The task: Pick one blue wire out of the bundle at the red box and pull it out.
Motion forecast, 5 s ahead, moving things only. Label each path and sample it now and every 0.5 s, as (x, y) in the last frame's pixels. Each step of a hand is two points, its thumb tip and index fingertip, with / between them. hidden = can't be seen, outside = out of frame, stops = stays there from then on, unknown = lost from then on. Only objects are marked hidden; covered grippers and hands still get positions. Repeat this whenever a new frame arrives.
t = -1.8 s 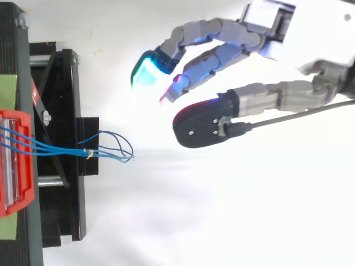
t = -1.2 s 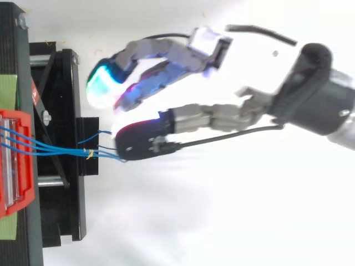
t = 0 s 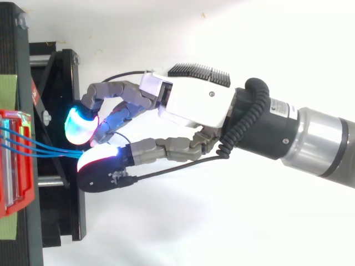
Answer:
blue wire: (78, 152) (78, 152) (78, 151) (78, 151) (78, 151) (78, 152) (79, 154) (78, 157) (85, 170) (101, 180) (112, 180)
blue wire: (78, 154) (78, 154) (78, 154) (78, 154) (78, 154) (78, 154) (79, 156) (78, 159) (84, 172) (100, 184) (110, 185)
blue wire: (75, 156) (75, 156) (75, 156) (75, 156) (75, 156) (75, 156) (77, 158) (77, 160) (82, 174) (96, 187) (106, 189)
robot hand with glowing fingertips: (79, 163)/(77, 143) (72, 165)/(68, 143) (66, 168)/(59, 143) (68, 171)/(60, 145) (82, 178)/(74, 154) (85, 177)/(78, 160) (86, 175)/(81, 165) (82, 176)/(81, 171) (94, 193)/(92, 189) (129, 208)/(124, 202) (149, 211)/(148, 202)

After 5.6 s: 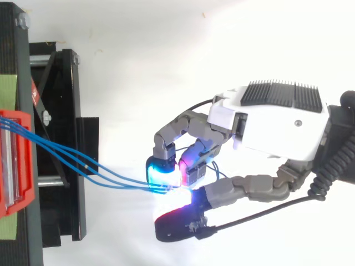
blue wire: (119, 177) (124, 179) (129, 180) (131, 179) (134, 182) (137, 182) (137, 183) (137, 191) (139, 193) (141, 190) (143, 187)
blue wire: (116, 182) (121, 186) (126, 189) (129, 189) (132, 191) (133, 192) (134, 189) (135, 194) (137, 196) (139, 193) (141, 190)
blue wire: (113, 187) (118, 188) (123, 189) (126, 189) (128, 194) (130, 198) (131, 198) (131, 205) (132, 209) (134, 209) (136, 210)
robot hand with glowing fingertips: (154, 209)/(163, 200) (165, 211)/(168, 203) (173, 215)/(175, 204) (172, 209)/(180, 204) (182, 213)/(182, 205) (192, 225)/(188, 207) (193, 220)/(191, 208) (204, 235)/(194, 217) (205, 241)/(199, 223) (208, 242)/(204, 224) (210, 244)/(210, 225)

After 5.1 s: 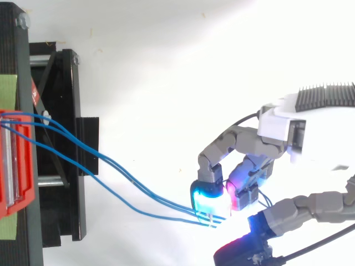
blue wire: (143, 187) (145, 187) (149, 180) (143, 178) (141, 177) (141, 177) (140, 178) (139, 168) (134, 144) (131, 137) (138, 151)
blue wire: (141, 190) (144, 190) (146, 180) (140, 180) (139, 180) (140, 180) (139, 183) (137, 173) (132, 149) (130, 142) (134, 155)
blue wire: (136, 210) (138, 213) (141, 206) (109, 190) (91, 187) (77, 187) (71, 188) (73, 191) (71, 184) (69, 177) (69, 177)
robot hand with glowing fingertips: (211, 244)/(211, 225) (219, 244)/(216, 226) (227, 236)/(222, 217) (214, 218)/(210, 201) (213, 220)/(208, 202) (214, 225)/(209, 206) (214, 232)/(211, 213) (210, 222)/(209, 204) (197, 191)/(199, 175) (189, 177)/(193, 160) (193, 183)/(197, 166)

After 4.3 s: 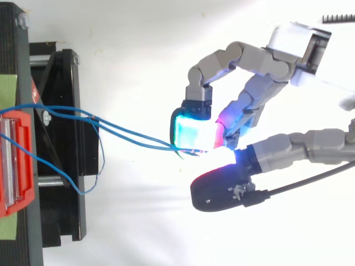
blue wire: (130, 132) (133, 144) (144, 161) (140, 147) (136, 133) (134, 140) (136, 143) (139, 141) (139, 142) (137, 155) (136, 160)
blue wire: (129, 139) (131, 146) (138, 168) (115, 167) (92, 166) (88, 165) (87, 163) (92, 168) (91, 167) (87, 162) (87, 162)
blue wire: (69, 179) (69, 175) (70, 179) (71, 174) (71, 168) (70, 176) stops
robot hand with glowing fingertips: (190, 174)/(192, 157) (189, 181)/(194, 165) (198, 187)/(201, 167) (196, 180)/(202, 165) (194, 172)/(202, 163) (192, 171)/(201, 162) (192, 168)/(201, 160) (192, 165)/(201, 159) (193, 169)/(200, 162) (193, 186)/(199, 176) (191, 193)/(196, 181)

